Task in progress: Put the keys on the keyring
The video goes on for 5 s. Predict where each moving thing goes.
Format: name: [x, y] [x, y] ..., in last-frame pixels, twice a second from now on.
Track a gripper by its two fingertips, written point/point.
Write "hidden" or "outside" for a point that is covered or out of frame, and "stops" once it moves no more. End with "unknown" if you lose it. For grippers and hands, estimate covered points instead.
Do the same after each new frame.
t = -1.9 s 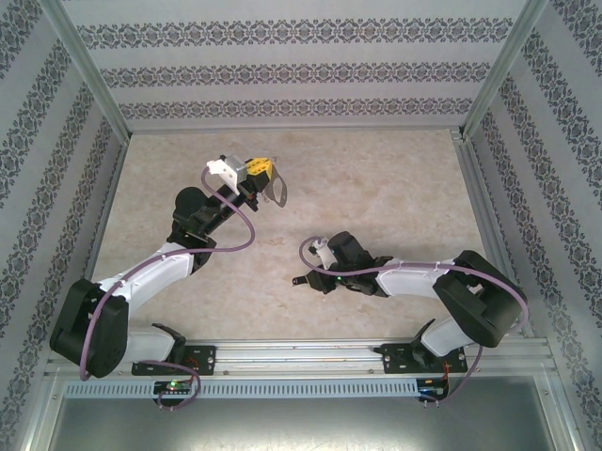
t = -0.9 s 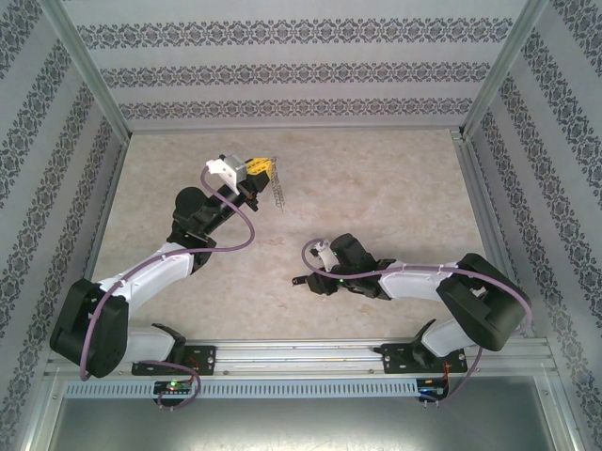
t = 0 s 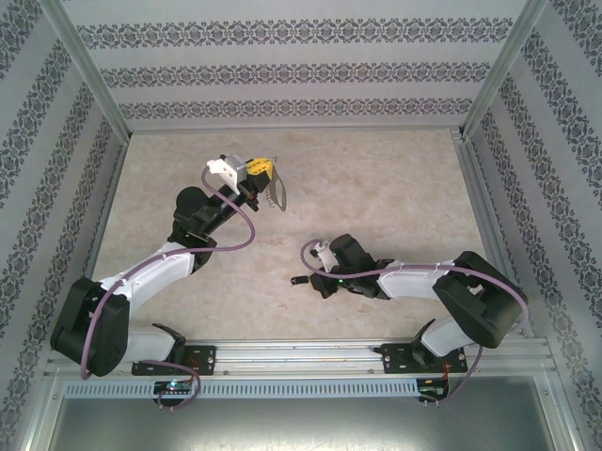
metal keyring holder: [276, 187] [287, 190] [293, 199] [300, 208] [313, 215] stops
black-headed key: [304, 280] [322, 251] [332, 226] [340, 204] [335, 195] [325, 197] stops
robot's left gripper: [270, 162]/[270, 162] [277, 165]/[277, 165] [294, 174]/[294, 174] [300, 185]/[300, 185] [310, 188]/[310, 189] [316, 192]/[317, 192] stops
robot's right gripper: [311, 279]/[311, 279] [324, 249]/[324, 249] [350, 214]/[351, 214] [346, 195]/[347, 195] [338, 190]/[339, 190] [327, 194]/[328, 194] [323, 192]/[324, 192] [327, 190]/[327, 189] [327, 193]/[327, 193] [327, 194]/[327, 194] [327, 200]/[332, 195]

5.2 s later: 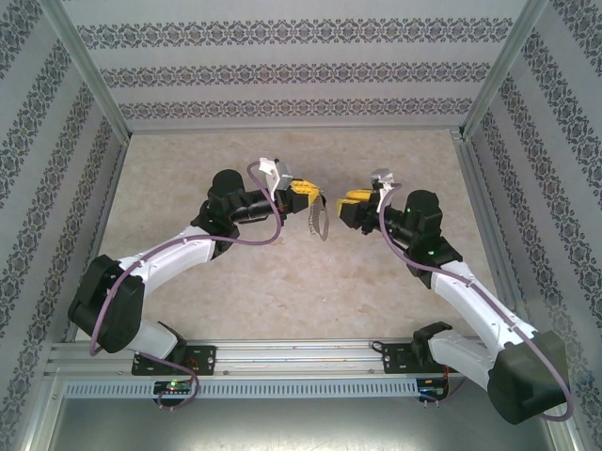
metal keyring holder: [319, 216] [320, 214] [321, 213] [321, 214] [317, 212] [305, 208] [308, 208] stops
robot's left gripper: [317, 191]/[318, 191] [318, 189]/[318, 190] [321, 190]/[321, 191] [322, 189]/[322, 189] [322, 189]/[322, 189] [321, 185]/[322, 188] [299, 162]/[305, 175] [305, 169]/[309, 182] [310, 176]/[312, 185] [312, 180]/[314, 186] [314, 178]/[315, 184]
robot's right gripper: [337, 201]/[346, 195] [336, 198]/[347, 190] [332, 191]/[339, 182] [327, 192]/[331, 185] [325, 191]/[327, 188] [326, 189]/[326, 189] [327, 183]/[327, 183] [321, 188]/[321, 188] stops

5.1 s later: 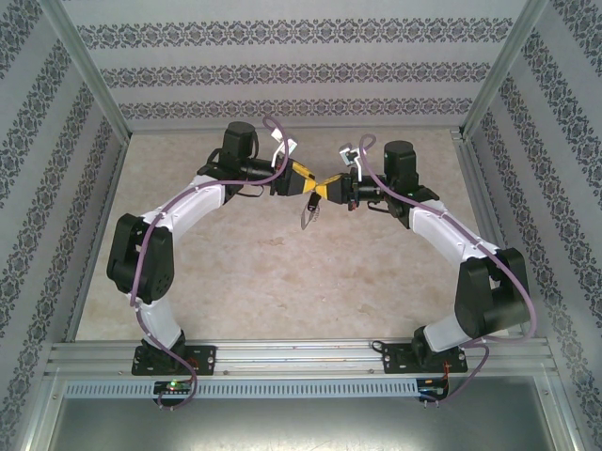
black-headed key: [313, 200] [313, 200] [314, 198] [315, 194] [317, 190] stops
robot's left gripper: [314, 179]/[315, 185] [315, 179]/[315, 183] [315, 182]/[315, 183] [316, 186]/[316, 186] [314, 178]/[314, 178] [313, 174]/[313, 174] stops
robot's right gripper: [317, 189]/[317, 189] [317, 189]/[317, 188] [317, 189]/[317, 189] [318, 188]/[321, 185] [335, 192]/[341, 184] [321, 200]/[328, 191] [315, 192]/[321, 185] [316, 191]/[317, 191] [311, 199]/[311, 199] [316, 200]/[320, 195] [325, 183]/[330, 177]

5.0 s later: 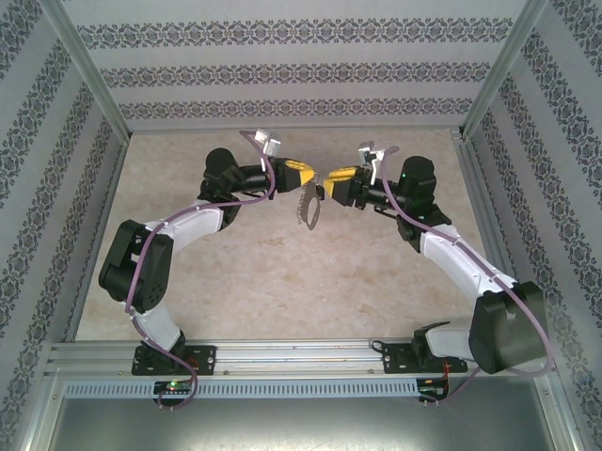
metal keyring holder: [309, 204] [310, 202] [310, 200] [315, 196] [324, 188] [320, 189] [314, 192] stops
black-headed key: [320, 190] [320, 190] [321, 191] [328, 184] [329, 176] [326, 180] [321, 181] [316, 180] [317, 179] stops
robot's right gripper: [325, 183]/[330, 176] [316, 176]/[319, 173] [316, 175]/[317, 175] [325, 177]/[325, 177] [324, 162]/[324, 162] [321, 167]/[321, 167] [317, 166]/[317, 166] [312, 168]/[312, 168] [311, 167]/[311, 167] stops

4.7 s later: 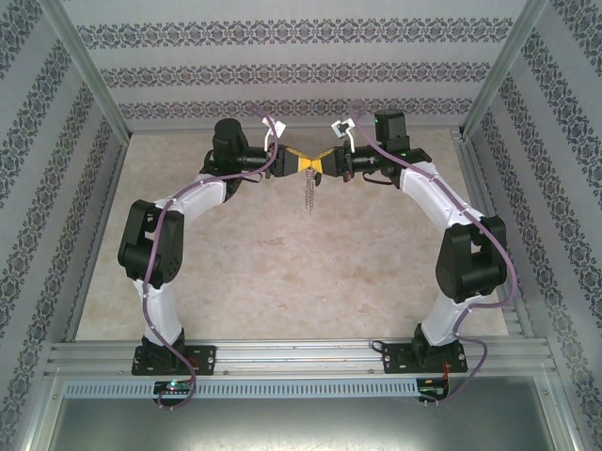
metal keyring holder: [309, 191] [309, 191] [307, 195] [307, 198] [307, 200] [308, 202] [308, 200] [309, 196] [309, 204] stops
robot's left gripper: [310, 162]/[310, 163] [309, 161]/[309, 161] [308, 171]/[308, 171] [305, 170]/[305, 170] [307, 169]/[307, 169] [308, 173]/[308, 174] [308, 173]/[308, 173] [312, 175]/[312, 175] stops
robot's right gripper: [312, 165]/[312, 164] [313, 162]/[313, 162] [324, 163]/[328, 159] [331, 193]/[340, 188] [320, 196]/[329, 190] [311, 187]/[320, 180] [311, 198]/[319, 190] [308, 197]/[319, 188] [315, 194]/[327, 186] [314, 198]/[329, 188] [313, 193]/[331, 183]

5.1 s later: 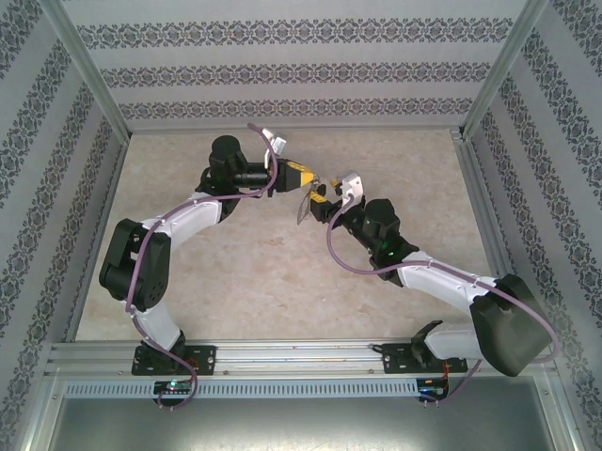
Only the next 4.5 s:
robot's right gripper: [312, 193]/[330, 183] [317, 195]/[328, 189] [322, 194]/[322, 194] [324, 199]/[337, 191] [339, 185]/[353, 176] [323, 188]/[330, 179] [318, 188]/[322, 181] [319, 187]/[320, 186] [315, 191]/[315, 190] [310, 199]/[313, 192]

